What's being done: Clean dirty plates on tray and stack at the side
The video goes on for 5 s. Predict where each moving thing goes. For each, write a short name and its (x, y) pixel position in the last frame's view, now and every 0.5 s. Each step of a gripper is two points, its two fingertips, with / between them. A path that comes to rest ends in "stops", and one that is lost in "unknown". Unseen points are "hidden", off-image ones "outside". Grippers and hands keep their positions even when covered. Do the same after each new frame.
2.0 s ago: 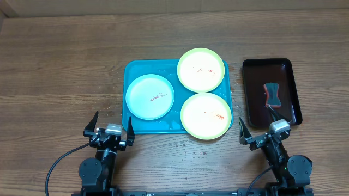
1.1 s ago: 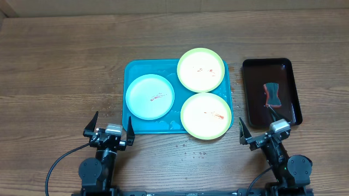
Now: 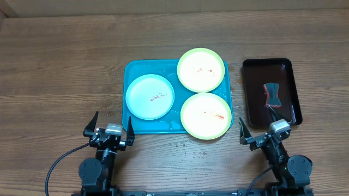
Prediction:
robot's left gripper: (98, 113)/(128, 117) (98, 113)/(128, 117) (101, 112)/(131, 118) (100, 100)/(131, 109) (102, 81)/(132, 89) (109, 85)/(136, 84) (119, 102)/(132, 97) (123, 98)/(131, 97) (127, 100)/(131, 99) (129, 97)/(129, 97) (129, 97)/(129, 97)
robot's right gripper: (239, 117)/(267, 107) (239, 117)/(268, 107) (240, 117)/(267, 107) (243, 110)/(272, 100) (244, 91)/(273, 85) (236, 79)/(261, 77) (237, 80)/(260, 79) (237, 80)/(260, 80) (237, 82)/(260, 81) (242, 81)/(263, 82) (262, 82)/(283, 88)

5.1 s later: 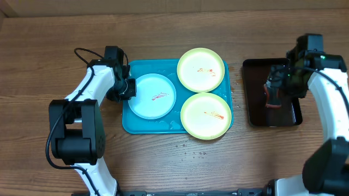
light blue plate: (152, 96) (153, 95) (153, 95) (154, 95) (154, 95) (159, 96) stops
red and dark green sponge: (272, 95) (272, 95) (257, 84) (243, 73) (228, 62) (171, 78) (172, 93) (165, 98) (169, 103) (170, 93) (159, 100)
robot's left gripper: (129, 97)/(129, 97) (130, 96)/(130, 96) (130, 96)/(130, 96) (130, 96)/(130, 96) (133, 97)/(133, 97) (137, 99)/(137, 99) stops
robot's right gripper: (267, 84)/(287, 90) (270, 93)/(279, 95) (270, 96)/(273, 96) (270, 85)/(270, 85) (222, 62)/(222, 62) (171, 79)/(171, 79) (174, 91)/(174, 91) (160, 99)/(160, 99) (170, 101)/(170, 101) (168, 91)/(168, 91) (154, 104)/(154, 104)

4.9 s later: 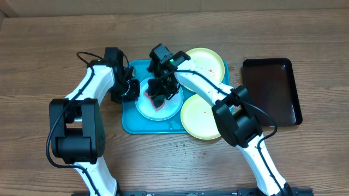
light blue plate: (159, 98) (160, 96) (159, 94) (158, 95) (157, 97) (147, 90) (137, 80) (128, 67) (130, 64) (130, 71) (111, 80)
red and dark green sponge: (156, 99) (170, 103) (167, 86) (170, 76) (172, 65) (198, 51) (217, 41) stops
robot's left gripper: (137, 99)/(137, 99) (137, 99)/(137, 99) (136, 99)/(136, 99) (136, 99)/(136, 99) (135, 99)/(135, 99) (125, 89)/(125, 89) (114, 79)/(114, 79) (114, 70)/(114, 70) (111, 67)/(111, 67) (119, 79)/(120, 79) (62, 92)/(62, 91)
robot's right gripper: (153, 100)/(153, 100) (171, 101)/(171, 101) (162, 84)/(163, 84) (160, 103)/(160, 103) (167, 70)/(167, 70) (212, 43)/(212, 43) (216, 42)/(216, 42) stops

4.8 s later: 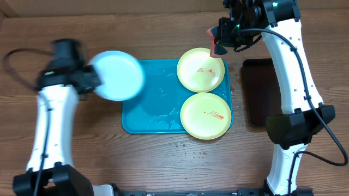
light blue plate: (117, 76) (103, 85) (89, 95) (86, 97) stops
yellow plate: (201, 70) (201, 70) (201, 70) (201, 70) (201, 70) (201, 70) (201, 70) (198, 72) (177, 79) (165, 83) (163, 84)
robot's left gripper: (88, 83)/(88, 83) (62, 103)/(62, 103) (66, 111)/(67, 111) (70, 96)/(75, 93) (147, 64)/(156, 63) (176, 77)/(186, 76) (172, 75)/(181, 74) (175, 73)/(175, 73) (156, 78)/(156, 78) (137, 86)/(142, 87) (125, 68)/(136, 67)

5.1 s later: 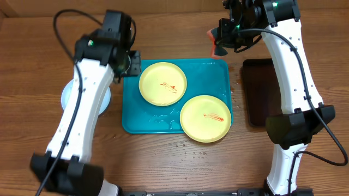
yellow plate: (163, 84) (164, 84) (164, 84) (166, 85) (164, 89) (164, 91) (165, 90) (166, 89) (166, 87) (164, 88) (165, 91)
red and dark green sponge: (218, 43) (218, 44) (218, 44) (205, 52) (186, 77) (178, 90) (174, 93) (169, 94) (177, 84) (172, 85) (173, 95)
robot's left gripper: (123, 70)/(135, 69) (135, 95)/(142, 90) (145, 99)/(148, 97) (144, 95)/(144, 95) (143, 93)/(143, 93) (142, 95)/(142, 95) (144, 96)/(144, 96) (145, 91)/(145, 91) (144, 93)/(144, 93) (143, 95)/(143, 95) (143, 95)/(143, 95)
robot's right gripper: (217, 44)/(217, 44) (217, 45)/(217, 45) (218, 45)/(218, 45) (203, 52)/(203, 52) (179, 80)/(179, 80) (177, 88)/(177, 88) (168, 95)/(168, 95) (166, 96)/(166, 96) (181, 80)/(181, 80) (171, 83)/(171, 83) (169, 99)/(169, 99)

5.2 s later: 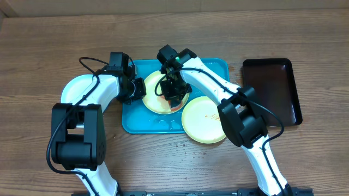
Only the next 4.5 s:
yellow plate: (165, 92) (165, 88) (165, 92) (166, 92) (166, 90) (166, 91) (161, 88) (152, 83) (145, 76) (140, 65)
red and dark green sponge: (173, 100) (171, 83) (164, 90) (177, 90) (173, 88) (174, 91) (187, 62) (195, 38) (204, 34) (204, 34)
robot's left gripper: (143, 95)/(143, 95) (143, 95)/(143, 95) (143, 96)/(143, 96) (144, 96)/(144, 96) (143, 96)/(143, 96) (143, 96)/(143, 96) (139, 95)/(139, 94) (124, 79)/(124, 79) (126, 74)/(126, 74) (123, 68)/(123, 68)
robot's right gripper: (173, 99)/(173, 99) (170, 77)/(170, 77) (160, 94)/(160, 94) (180, 86)/(180, 86) (164, 86)/(164, 86) (175, 94)/(175, 94) (181, 60)/(181, 60) (202, 36)/(202, 36) (204, 35)/(204, 35) (204, 35)/(204, 35)

